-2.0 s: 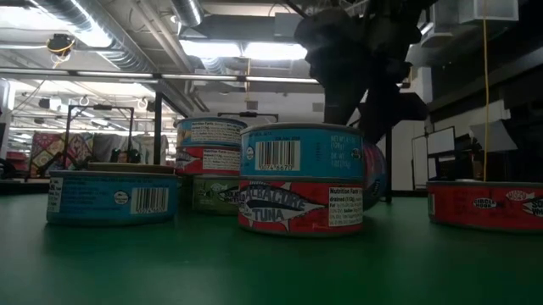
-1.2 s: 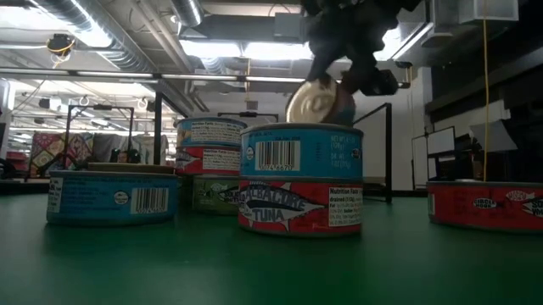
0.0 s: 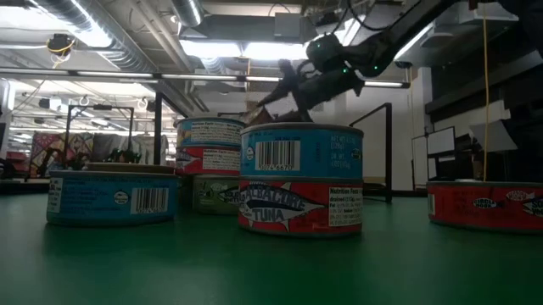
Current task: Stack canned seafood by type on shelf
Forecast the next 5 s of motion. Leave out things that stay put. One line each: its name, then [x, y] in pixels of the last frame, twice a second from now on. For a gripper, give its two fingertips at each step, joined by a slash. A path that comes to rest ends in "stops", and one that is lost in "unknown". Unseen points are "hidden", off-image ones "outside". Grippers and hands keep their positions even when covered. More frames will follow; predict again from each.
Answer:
blue and pink can with gold lid: [257, 124] [252, 135] [252, 137] [251, 138] hidden hidden hidden hidden hidden hidden hidden
robot's right gripper: [259, 107]/[266, 122] [257, 119]/[264, 133] [253, 121]/[260, 136] [252, 123]/[259, 138] [253, 128]/[263, 146] [252, 126]/[262, 146] [253, 127]/[263, 147] [256, 133]/[267, 152] [255, 131]/[265, 151] [258, 135]/[268, 154] [257, 135]/[267, 154]

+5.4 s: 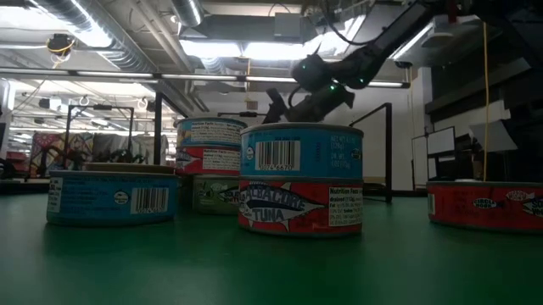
robot's left gripper: outside outside outside outside outside [228, 67]/[215, 66] [231, 107]/[222, 113] [219, 118]/[212, 123] [212, 126]/[204, 132] [211, 127]/[210, 127] [216, 122]/[216, 122]
robot's right gripper: [258, 135]/[270, 153] [262, 137]/[276, 154] [257, 131]/[270, 149] [262, 101]/[274, 121] [275, 61]/[282, 83] [306, 55]/[300, 79] [329, 64]/[318, 82] stops

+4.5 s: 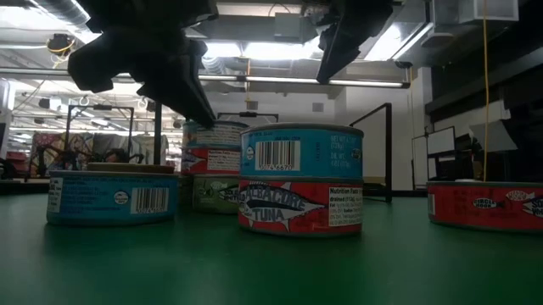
light blue seafood can: [216, 135] [218, 132] [221, 127] [225, 124] [215, 137] [206, 146] [207, 150] [207, 154] hidden hidden hidden
robot's left gripper: [211, 127]/[210, 127] [216, 122]/[216, 122] [220, 111]/[220, 111] [230, 103]/[230, 103] [219, 126]/[219, 126] [209, 138]/[209, 138] [209, 141]/[209, 141] [213, 145]/[213, 145] [218, 146]/[218, 146] [218, 150]/[218, 150] [217, 147]/[219, 150]

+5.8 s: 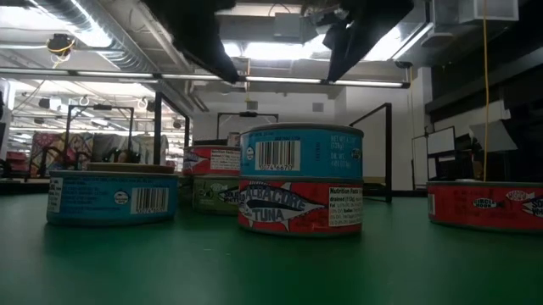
red tuna can: [216, 160] [216, 160] [216, 160] [217, 160] [219, 160] [221, 161] [221, 148] [214, 146] [206, 148] [204, 153] [204, 159]
robot's left gripper: [237, 82]/[237, 80] [216, 67]/[210, 62] [217, 127]/[202, 132] [212, 153]/[201, 161] [210, 154]/[210, 155] [212, 154]/[212, 154] [216, 135]/[216, 135] [211, 126]/[211, 126] [207, 137]/[207, 137] [207, 144]/[207, 144] [207, 146]/[206, 147]
robot's right gripper: [351, 61]/[332, 79] [382, 33]/[347, 54] [373, 28]/[341, 51] [370, 25]/[338, 48] stops

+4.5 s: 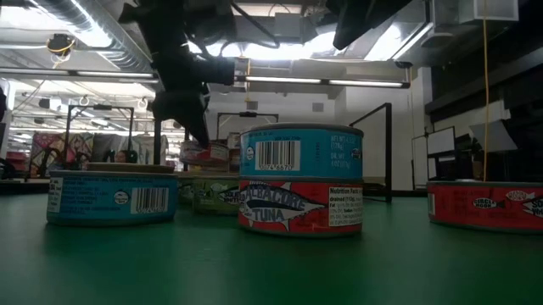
robot's left gripper: [207, 144]/[207, 144] [207, 146]/[206, 147] [208, 144]/[206, 147] [214, 134]/[211, 137] [254, 118]/[249, 120] [261, 158]/[256, 162] [263, 160]/[258, 165] [263, 161]/[257, 166] [263, 174]/[256, 179] [267, 176]/[266, 177] [275, 166]/[275, 166]
robot's right gripper: [369, 25]/[337, 48] [369, 25]/[337, 48] [387, 40]/[352, 59] [375, 129]/[352, 120] [358, 154]/[337, 139] [345, 160]/[322, 141] [341, 168]/[318, 149] [341, 170]/[318, 150] [340, 169]/[317, 149] [339, 168]/[317, 148] [333, 164]/[315, 142]

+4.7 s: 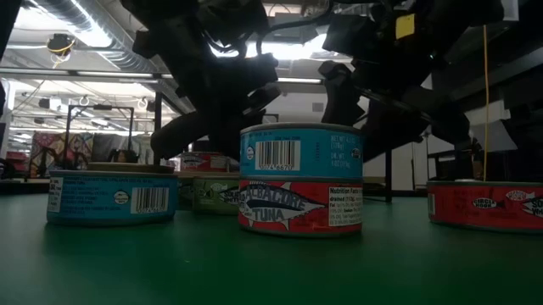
robot's left gripper: [267, 176]/[267, 176] [277, 162]/[277, 162] [288, 154]/[288, 154] [293, 151]/[293, 151] [293, 151]/[293, 151] [293, 151]/[293, 151] [293, 152]/[293, 152] [293, 151]/[293, 151] [293, 128]/[293, 128] [289, 124]/[289, 124] [275, 97]/[277, 90]
robot's right gripper: [339, 168]/[317, 148] [331, 162]/[314, 140] [324, 178]/[311, 152] [323, 186]/[312, 158] [314, 177]/[307, 149] [316, 180]/[307, 152] [315, 175]/[308, 147] [319, 172]/[311, 143] [324, 158]/[317, 126] stops

